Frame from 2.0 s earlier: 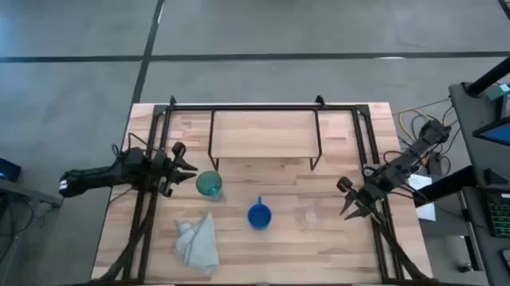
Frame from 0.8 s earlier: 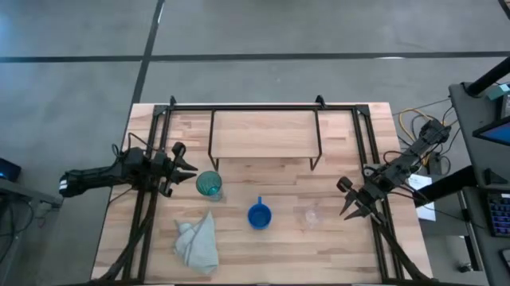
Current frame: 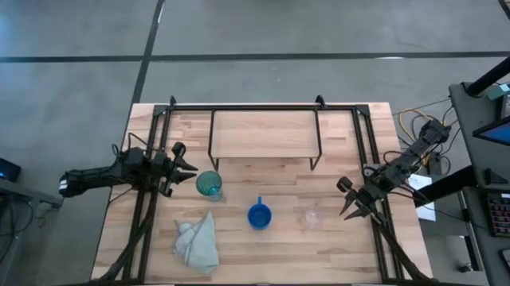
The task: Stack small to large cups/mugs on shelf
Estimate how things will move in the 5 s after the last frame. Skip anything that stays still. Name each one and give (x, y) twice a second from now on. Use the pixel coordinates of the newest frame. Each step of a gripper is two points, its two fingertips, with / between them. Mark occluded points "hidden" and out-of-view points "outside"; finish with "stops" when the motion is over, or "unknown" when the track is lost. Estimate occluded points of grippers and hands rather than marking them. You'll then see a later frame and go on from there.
robot's left gripper: (200, 172)/(198, 176) (200, 172)/(198, 176) (199, 172)/(198, 175) (197, 168)/(196, 171) (207, 151)/(206, 155) (225, 144)/(224, 148) (229, 139)/(228, 143) (227, 143)/(226, 146) (223, 144)/(222, 147) (221, 148)/(219, 152) (218, 150)/(217, 154)
robot's right gripper: (343, 219)/(340, 215) (343, 219)/(340, 215) (340, 215)/(337, 211) (335, 193)/(334, 189) (352, 181)/(350, 176) (395, 140)/(393, 134) (368, 165)/(365, 160) (341, 189)/(339, 184) (316, 209)/(316, 204) (313, 231)/(315, 227) (308, 224)/(310, 220)

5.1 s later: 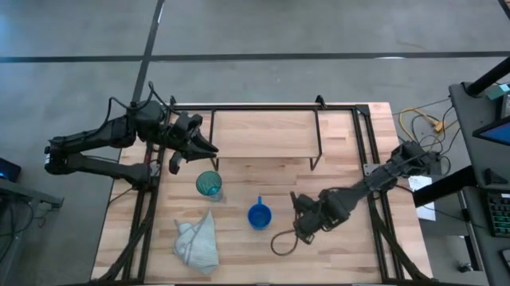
clear plastic cup: hidden hidden hidden hidden hidden hidden (267, 165) (250, 143) (238, 141) hidden hidden
robot's left gripper: (217, 151)/(216, 154) (212, 150)/(211, 154) (211, 150)/(209, 153) (211, 150)/(209, 153) (211, 150)/(209, 153) (211, 149)/(209, 153) (219, 151)/(218, 155) (219, 126)/(221, 128) (228, 132)/(230, 135) (230, 137)/(233, 139) (228, 140)/(231, 142)
robot's right gripper: (307, 221)/(309, 218) (306, 220)/(308, 217) (307, 220)/(308, 218) (304, 221)/(306, 220) (303, 223)/(304, 221) (292, 213)/(292, 213) (275, 166)/(275, 166) (251, 151)/(251, 151) (242, 143)/(242, 143) stops

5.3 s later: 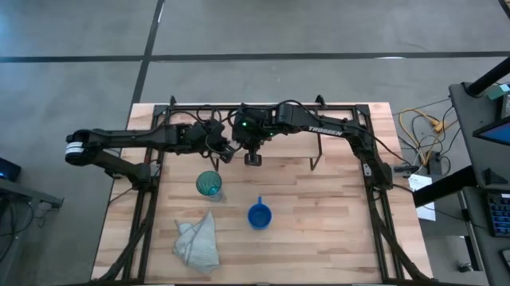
clear plastic cup: hidden hidden hidden (241, 141) (241, 141) (236, 140) (232, 140) stops
robot's left gripper: (228, 139)/(231, 141) (227, 137)/(229, 139) (226, 137)/(229, 139) (217, 128)/(219, 129) (212, 126)/(214, 127) (214, 126)/(216, 128) (213, 125)/(215, 127) (214, 134)/(216, 136) (215, 136)/(216, 139) stops
robot's right gripper: (240, 145)/(240, 145) (240, 145)/(240, 144) (235, 144)/(235, 141) (249, 141)/(250, 139) (253, 136)/(253, 136) (246, 135)/(246, 135) (251, 137)/(251, 137) (266, 175)/(266, 174) (258, 187)/(258, 187) (270, 210)/(270, 208) (264, 214)/(268, 209)

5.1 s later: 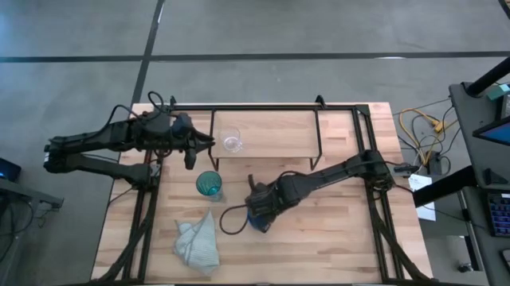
blue mug: (259, 215) (259, 215) (261, 218) (269, 200) (265, 167) (265, 155) (264, 147) (263, 142) stops
robot's left gripper: (214, 139)/(215, 142) (205, 135)/(206, 138) (200, 133)/(201, 137) (201, 133)/(202, 137) (206, 135)/(206, 138) (207, 136)/(208, 139) stops
robot's right gripper: (266, 213)/(269, 208) (264, 213)/(268, 210) (266, 212)/(267, 210) (274, 190)/(274, 190) (269, 157)/(269, 157) (271, 143)/(271, 143) (273, 138)/(273, 138) (274, 136)/(274, 136) (278, 137)/(278, 137) (272, 132)/(276, 132) (273, 132)/(276, 131)

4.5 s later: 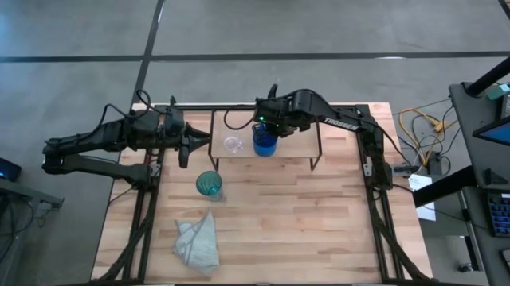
robot's left gripper: (211, 135)/(212, 139) (211, 136)/(212, 139) (211, 136)/(212, 139) (215, 137)/(215, 140) (214, 134)/(215, 137) (213, 133)/(214, 136) (198, 150)/(199, 153) (199, 178)/(199, 181) (208, 191)/(208, 194) (210, 193)/(209, 196) (209, 198)/(208, 201)
robot's right gripper: (272, 132)/(276, 132) (273, 132)/(276, 131) (271, 151)/(273, 150) (274, 153)/(274, 153) (270, 151)/(270, 151) (265, 143)/(265, 143) (261, 169)/(261, 169) (253, 188)/(255, 184) stops

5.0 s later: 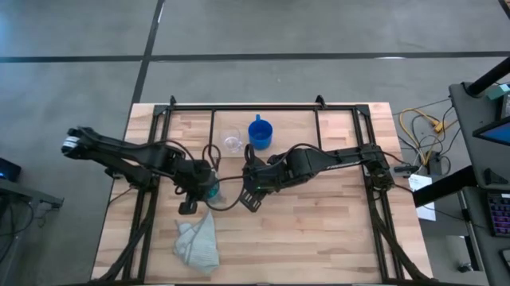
teal translucent tumbler: (210, 185) (211, 186) (234, 197) (246, 201) (257, 203) (261, 198) (264, 206) (266, 211) (266, 215) (264, 200) (258, 195)
robot's left gripper: (209, 198)/(208, 201) (212, 197)/(212, 197) (232, 202)/(232, 202) (244, 214)/(244, 214) (254, 210)/(254, 210) (260, 211)/(260, 211) (263, 211)/(263, 211) (266, 210)/(265, 214) (265, 218)/(264, 222) (261, 208)/(261, 208) (257, 204)/(257, 204)
robot's right gripper: (249, 188)/(252, 185) (249, 188)/(252, 185) (261, 189)/(263, 185) (264, 196)/(265, 190) (280, 185)/(282, 177) (286, 176)/(288, 169) (287, 176)/(289, 168) (288, 180)/(289, 172) (289, 185)/(290, 177) stops

